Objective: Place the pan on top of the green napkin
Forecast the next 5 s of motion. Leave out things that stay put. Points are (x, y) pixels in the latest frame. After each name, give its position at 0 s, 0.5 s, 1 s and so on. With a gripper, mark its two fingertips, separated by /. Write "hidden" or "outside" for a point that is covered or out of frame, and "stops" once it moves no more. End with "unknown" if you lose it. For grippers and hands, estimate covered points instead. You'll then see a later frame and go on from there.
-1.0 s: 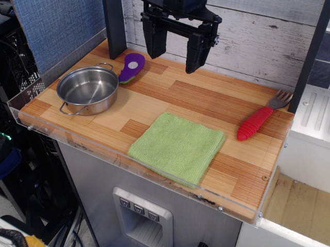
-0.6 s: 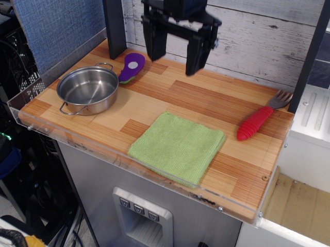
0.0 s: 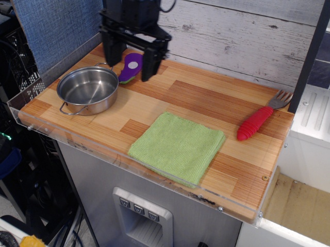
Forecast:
silver two-handled pan: (88, 90) (88, 90) (88, 90) (89, 91) (92, 93) (89, 91) (70, 73) (121, 71) (176, 98) (171, 112) (172, 137)
black robot gripper: (113, 65)/(147, 79) (103, 82)/(133, 95) (96, 89)/(125, 100) (99, 102)/(125, 113) (109, 105)/(123, 115) (109, 101)/(115, 105) (93, 79)/(101, 82) (147, 82)/(155, 86) (203, 117)/(211, 121) (194, 131)/(202, 135) (194, 155)/(202, 160)

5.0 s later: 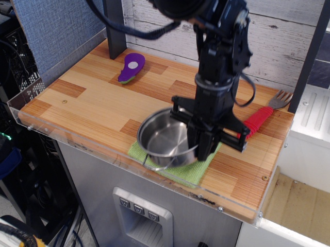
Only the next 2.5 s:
black robot gripper: (194, 155)/(202, 160) (189, 163)/(198, 169) (178, 113)/(210, 128) (145, 66)/(185, 79) (133, 61)/(169, 75) (133, 61)/(169, 75)

